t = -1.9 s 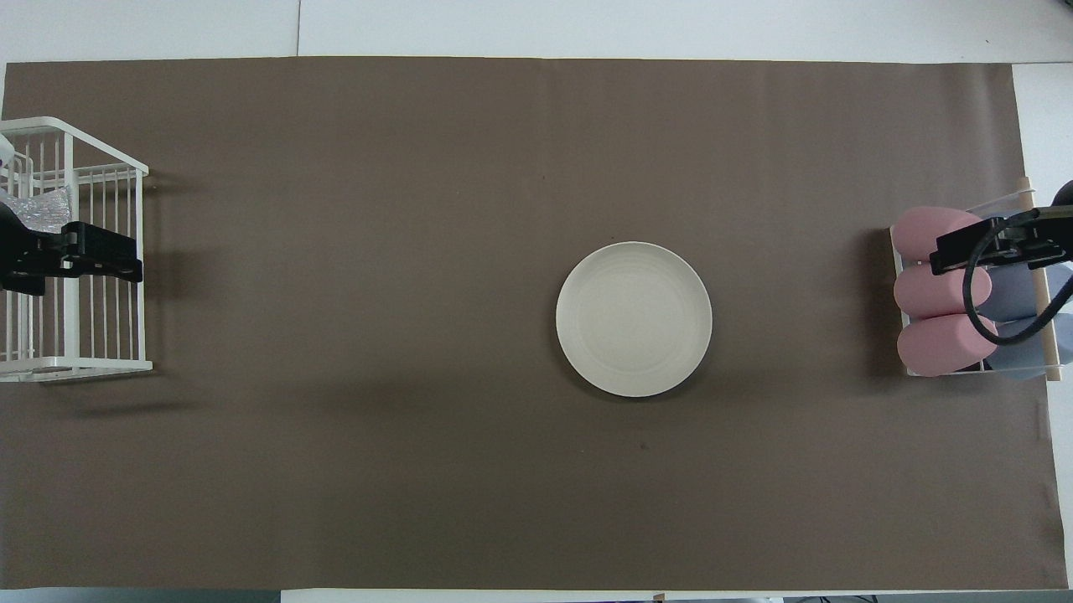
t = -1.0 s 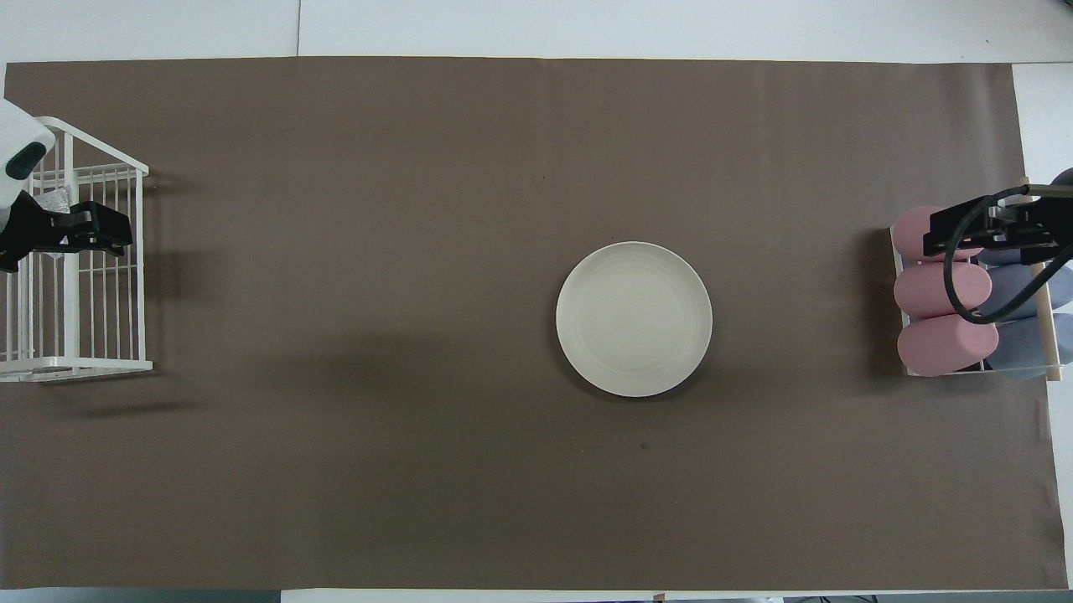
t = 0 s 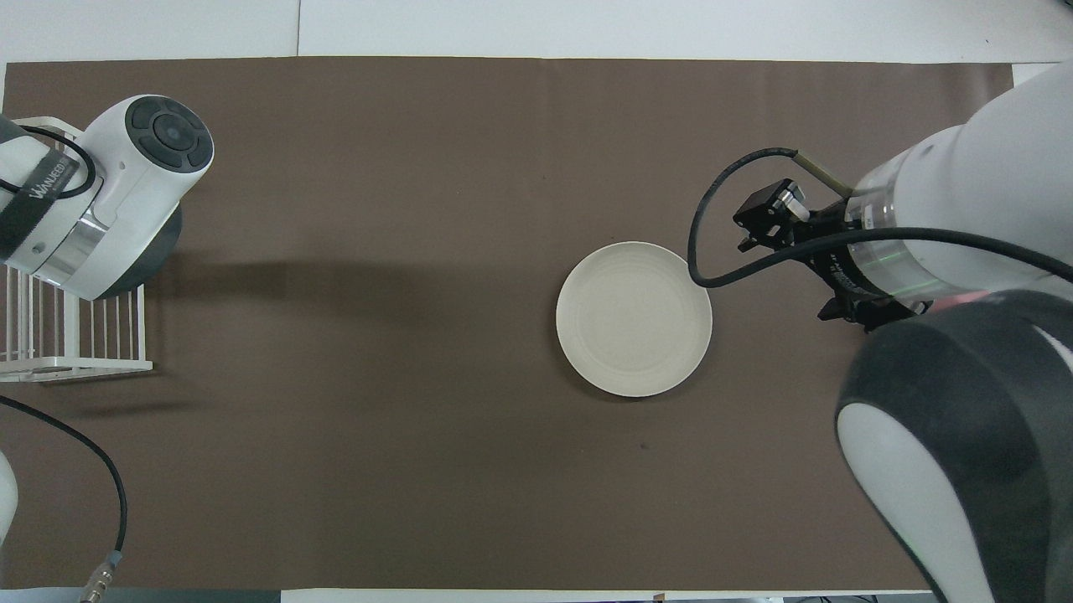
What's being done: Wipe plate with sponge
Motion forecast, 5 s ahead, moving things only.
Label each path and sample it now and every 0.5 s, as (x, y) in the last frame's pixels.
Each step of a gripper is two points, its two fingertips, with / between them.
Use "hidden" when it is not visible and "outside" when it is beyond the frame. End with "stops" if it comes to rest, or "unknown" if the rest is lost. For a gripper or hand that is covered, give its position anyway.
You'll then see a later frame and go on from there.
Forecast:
silver mesh sponge: hidden hidden hidden hidden (114, 237) (252, 259) (344, 291) (384, 331) (404, 340) hidden hidden
robot's left gripper: (95, 226)/(4, 213) (71, 223)/(20, 217) (47, 219)/(45, 219) (38, 202)/(36, 202) (136, 217)/(134, 217) (207, 211)/(206, 213) (307, 279)/(307, 281) (350, 325)/(350, 326) (372, 330)/(373, 331) stops
robot's right gripper: (805, 314)/(735, 249) (712, 355)/(662, 273) (629, 341)/(590, 256) (561, 346)/(531, 260) (511, 346)/(488, 259) (496, 348)/(471, 260) (474, 360)/(457, 271) (444, 362)/(429, 275) (433, 372)/(417, 289) (437, 371)/(426, 311) (431, 348)/(429, 338)

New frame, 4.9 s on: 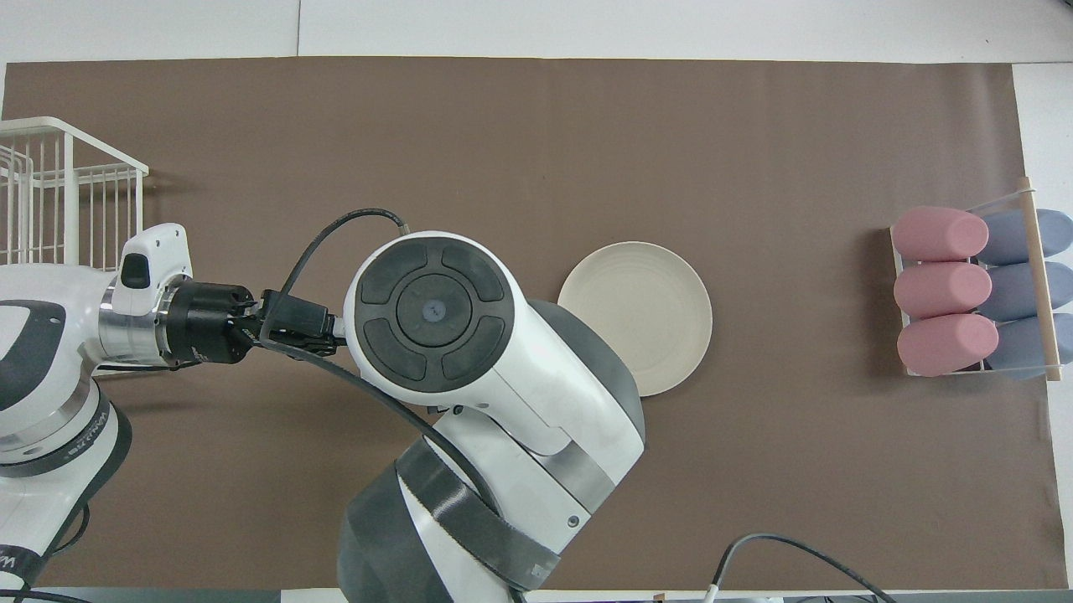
silver mesh sponge: hidden hidden hidden (573, 318) (599, 328) (616, 338) (623, 338) (653, 324) (584, 346) (605, 331) (634, 317)
robot's left gripper: (373, 332)/(373, 333) (370, 327)/(374, 337) (347, 314)/(362, 344) (342, 325)/(345, 350) (296, 304)/(266, 325) (249, 329)/(192, 333) (235, 324)/(175, 328) (235, 322)/(174, 327) (234, 319)/(174, 323) stops
robot's right gripper: (431, 348)/(429, 338) (431, 347)/(429, 339) (463, 357)/(461, 349) (570, 307)/(567, 300) (632, 328)/(629, 323) (624, 338)/(621, 333) (639, 326)/(637, 322) (662, 316)/(658, 311) (594, 338)/(591, 333) (636, 313)/(633, 308) (650, 306)/(648, 302)

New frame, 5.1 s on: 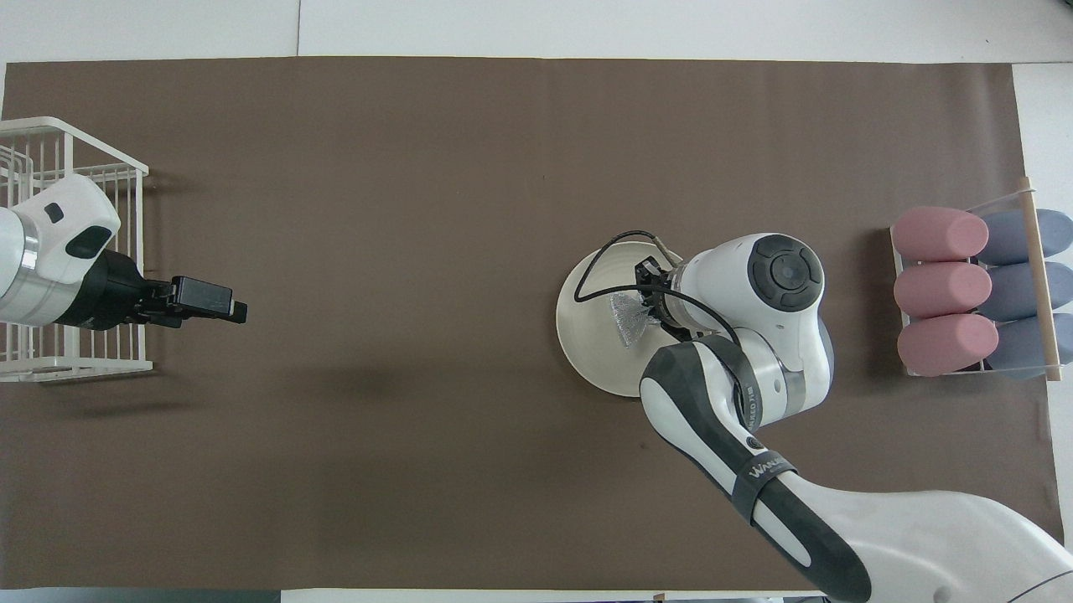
silver mesh sponge: (639, 315) (590, 322) (542, 329) (494, 337) (491, 342) (490, 345) (491, 345) (491, 345) (486, 337) (432, 343) (350, 354)
robot's left gripper: (237, 313)/(176, 319) (238, 312)/(177, 319) (242, 309)/(183, 317) (287, 285)/(253, 308) (350, 307)/(340, 324) (450, 328)/(429, 336) (473, 334)/(450, 340) (473, 341)/(471, 342) (469, 338)/(468, 339) (422, 341)/(420, 342) (355, 349)/(351, 349)
robot's right gripper: (645, 309)/(642, 304) (593, 333)/(590, 328) (563, 319)/(560, 313) (509, 330)/(506, 323) (503, 332)/(500, 326) (507, 341)/(504, 334) (506, 340)/(503, 333) (506, 339)/(503, 332) (539, 326)/(521, 295) (749, 297)/(683, 233) (854, 315)/(765, 285)

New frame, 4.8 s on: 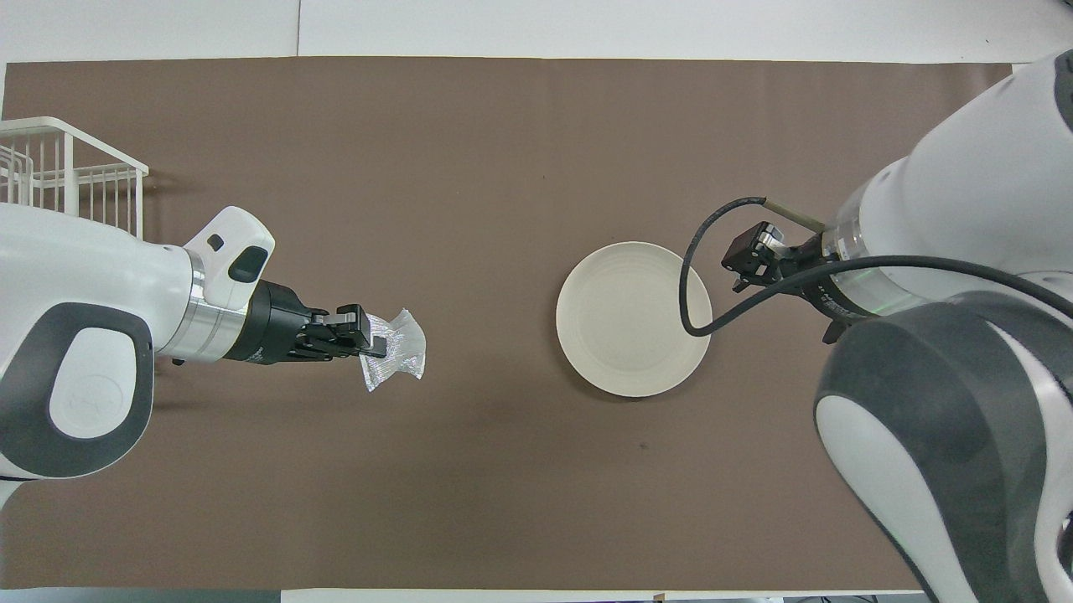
silver mesh sponge: (392, 348) (288, 362) hidden hidden (12, 221) hidden hidden hidden (39, 246) stops
robot's left gripper: (381, 346)/(378, 347) (298, 358)/(293, 359) (171, 335)/(165, 335) (80, 281)/(76, 280) (32, 239)/(28, 237) (48, 243)/(44, 242) (66, 249)/(32, 237) (105, 256)/(26, 232) (119, 230)/(20, 227) (112, 227)/(12, 248) (111, 264)/(16, 286)
robot's right gripper: (825, 330)/(742, 284) (901, 296)/(810, 280) (945, 280)/(855, 284) (982, 278)/(891, 282) (1029, 268)/(938, 269) (1053, 267)/(964, 267) (1044, 263)/(957, 264) (1040, 260)/(953, 261) (1040, 260)/(953, 261) (1028, 258)/(940, 261) (1007, 260)/(921, 266)

